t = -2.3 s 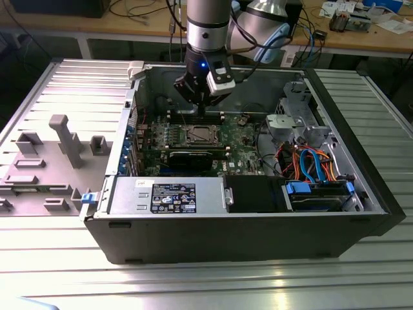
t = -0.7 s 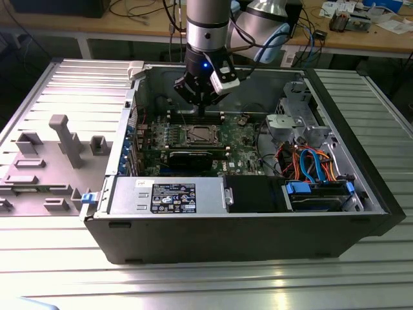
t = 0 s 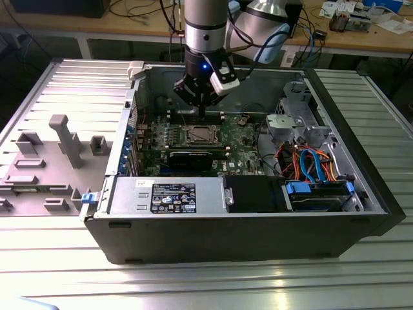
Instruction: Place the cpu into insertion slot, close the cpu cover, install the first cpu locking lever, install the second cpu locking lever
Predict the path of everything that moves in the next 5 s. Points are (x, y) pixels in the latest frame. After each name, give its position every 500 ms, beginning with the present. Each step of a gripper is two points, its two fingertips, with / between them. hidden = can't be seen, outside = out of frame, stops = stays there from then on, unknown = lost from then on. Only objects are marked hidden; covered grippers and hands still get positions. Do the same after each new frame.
gripper: (201, 125)/(201, 125) (200, 125)/(200, 125) (195, 125)/(195, 125) (188, 124)/(187, 124) (184, 124)/(184, 124) (181, 124)/(181, 124) (176, 124)/(176, 124) (174, 123)/(174, 123) (173, 120)/(173, 120) stops

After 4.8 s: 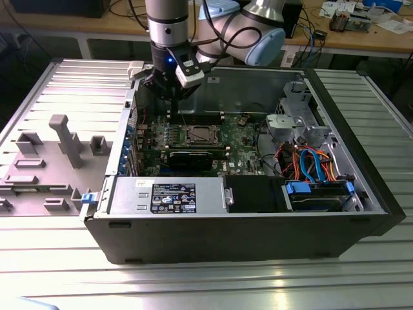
metal CPU locking lever: (182, 114) (183, 114) (183, 114) (187, 115) (191, 117) (195, 118) (198, 119) stops
gripper: (175, 118)/(174, 118) (175, 117)/(174, 117) (177, 117)/(176, 117) (180, 117)/(180, 117) (182, 117)/(182, 117) (186, 117)/(185, 117) (189, 118)/(189, 118) stops

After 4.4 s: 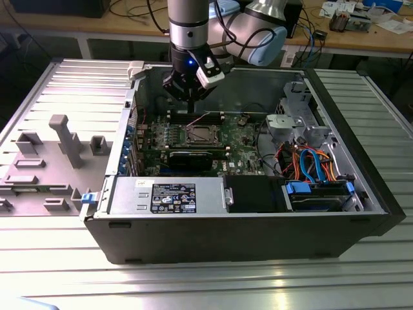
gripper: (191, 119)/(190, 119) (191, 119)/(190, 119) (191, 119)/(190, 119) (191, 120)/(190, 120) (198, 126)/(198, 126) (200, 127)/(200, 127) (201, 127)/(201, 127) stops

